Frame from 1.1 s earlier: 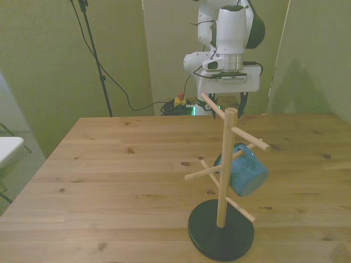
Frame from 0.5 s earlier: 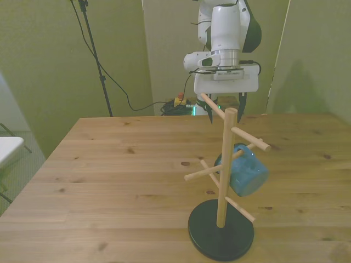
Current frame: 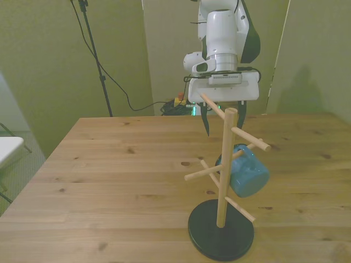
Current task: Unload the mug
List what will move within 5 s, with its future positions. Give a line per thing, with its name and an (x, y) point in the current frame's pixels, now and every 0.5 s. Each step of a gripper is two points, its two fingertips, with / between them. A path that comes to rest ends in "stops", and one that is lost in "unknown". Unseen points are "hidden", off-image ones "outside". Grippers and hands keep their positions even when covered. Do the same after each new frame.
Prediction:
blue mug: (242, 170) (243, 170) (242, 170) (244, 170) (246, 171) (248, 171) (249, 167) (251, 161) (254, 156) (261, 148) (269, 147)
gripper: (211, 134)/(238, 133) (213, 145)/(244, 145) (226, 151)/(260, 151) (243, 163)/(279, 164) (245, 171)/(282, 172) (253, 172)/(281, 172) (260, 172)/(273, 173) (268, 171)/(268, 171) (272, 159)/(272, 159) (282, 149)/(282, 149) (286, 149)/(286, 149)

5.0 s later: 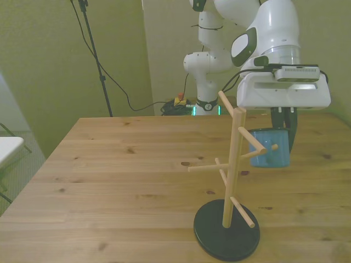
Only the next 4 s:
blue mug: (269, 147) (287, 141) (268, 136) (243, 137) (226, 142) (221, 146) stops
gripper: (287, 149)/(287, 149) (305, 145)/(305, 145) (287, 130)/(287, 130) (252, 138)/(252, 138) (237, 143)/(237, 143) (233, 148)/(233, 148) (232, 147)/(233, 147) (225, 145)/(238, 146) (220, 131)/(243, 132)

